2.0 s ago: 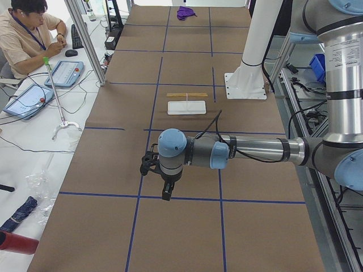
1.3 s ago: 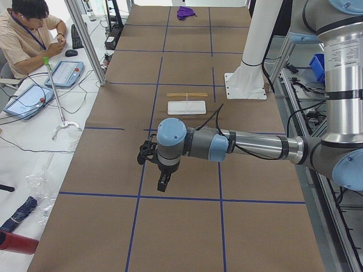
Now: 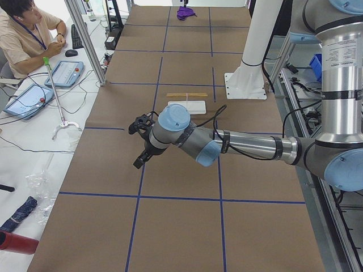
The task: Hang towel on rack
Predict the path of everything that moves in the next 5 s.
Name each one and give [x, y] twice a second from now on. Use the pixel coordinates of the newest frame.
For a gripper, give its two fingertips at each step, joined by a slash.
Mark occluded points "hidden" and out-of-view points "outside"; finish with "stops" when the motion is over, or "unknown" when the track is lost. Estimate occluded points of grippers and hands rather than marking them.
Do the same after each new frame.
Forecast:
purple towel: [185, 13] [185, 13] [185, 13] [185, 13] [185, 13] [183, 13] [182, 13] [179, 12] [176, 16] [173, 28] [171, 34]
robot's left gripper: [139, 165]/[153, 151] [137, 162]/[152, 148] [136, 160]/[151, 147] [135, 160]/[150, 147] [134, 160]/[150, 146] [134, 160]/[149, 146] [134, 159]/[149, 146] [133, 154]/[148, 141] [132, 142]/[147, 130] [134, 120]/[144, 105] [147, 96]/[149, 81]
robot's right gripper: [185, 7]/[182, 2] [188, 13]/[185, 8] [191, 14]/[187, 10] [193, 16]/[190, 13] [196, 16]/[193, 13] [193, 14]/[193, 14] [189, 12]/[189, 12] [181, 3]/[181, 3] outside [173, 6]/[173, 6] [169, 23]/[169, 23]

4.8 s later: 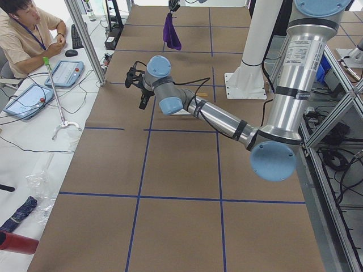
purple towel: [171, 34] hidden [173, 55] [173, 56] [172, 56] [173, 57] [174, 57] [175, 57] [175, 57] [176, 58] [177, 65]
robot's left gripper: [141, 106]/[147, 91] [153, 80]/[151, 68] [159, 62]/[154, 53] [171, 61]/[165, 52] [175, 58]/[169, 49] [175, 57]/[170, 49] [174, 58]/[169, 50] [174, 58]/[169, 51] [174, 58]/[170, 52] [173, 56]/[173, 56] [173, 56]/[173, 56]
robot's right gripper: [170, 16]/[170, 16] [168, 29]/[168, 29] [169, 34]/[169, 34] [170, 34]/[170, 34] [170, 34]/[170, 34] [173, 35]/[173, 35] [174, 34]/[174, 34] [175, 35]/[175, 35] stops

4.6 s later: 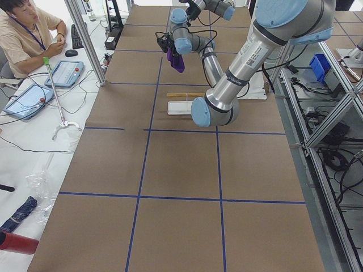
purple towel: [176, 58] [177, 68] [179, 77] [180, 84] [182, 91] [182, 96] [180, 100] stops
robot's left gripper: [173, 56]/[173, 56] [173, 56]/[173, 56] [175, 61]/[175, 61] [177, 71]/[177, 71] [177, 89]/[177, 89] [175, 104]/[175, 104] [174, 110]/[174, 110] [169, 117]/[171, 112] [165, 136]/[168, 122] [160, 173]/[166, 157] [161, 199]/[167, 181]
robot's right gripper: [175, 35]/[175, 35] [178, 37]/[176, 36] [183, 40]/[177, 37] [178, 33]/[174, 28] [176, 24]/[172, 18] [179, 16]/[175, 10] [180, 11]/[176, 5] [180, 8]/[177, 2] [182, 6]/[181, 0] stops

